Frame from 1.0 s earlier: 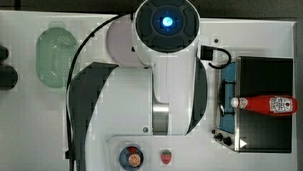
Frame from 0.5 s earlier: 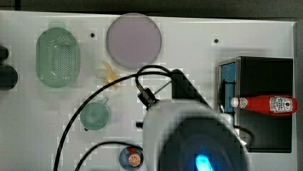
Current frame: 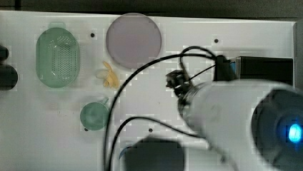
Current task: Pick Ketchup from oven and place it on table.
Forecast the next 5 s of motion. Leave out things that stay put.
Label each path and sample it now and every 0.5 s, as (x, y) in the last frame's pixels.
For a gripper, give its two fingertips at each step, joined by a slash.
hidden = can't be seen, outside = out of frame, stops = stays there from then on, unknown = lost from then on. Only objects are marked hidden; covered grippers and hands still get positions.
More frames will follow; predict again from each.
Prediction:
red ketchup bottle: hidden hidden (267, 105) (267, 105) (263, 103) (264, 103) (260, 108) hidden hidden hidden hidden
gripper: (190, 118)/(173, 86) (247, 118)/(243, 89) (286, 129)/(289, 103) (291, 124)/(296, 98) (273, 114)/(275, 91) (276, 111)/(276, 94) (272, 100)/(269, 77) (175, 77)/(162, 61) (173, 99)/(162, 88) (167, 99)/(158, 86) (168, 99)/(156, 84)

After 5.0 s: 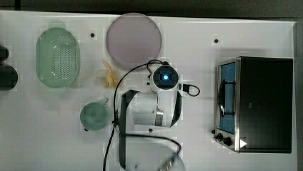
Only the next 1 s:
gripper: (168, 97)/(156, 81) (185, 54)/(166, 27) (175, 91)/(156, 66)

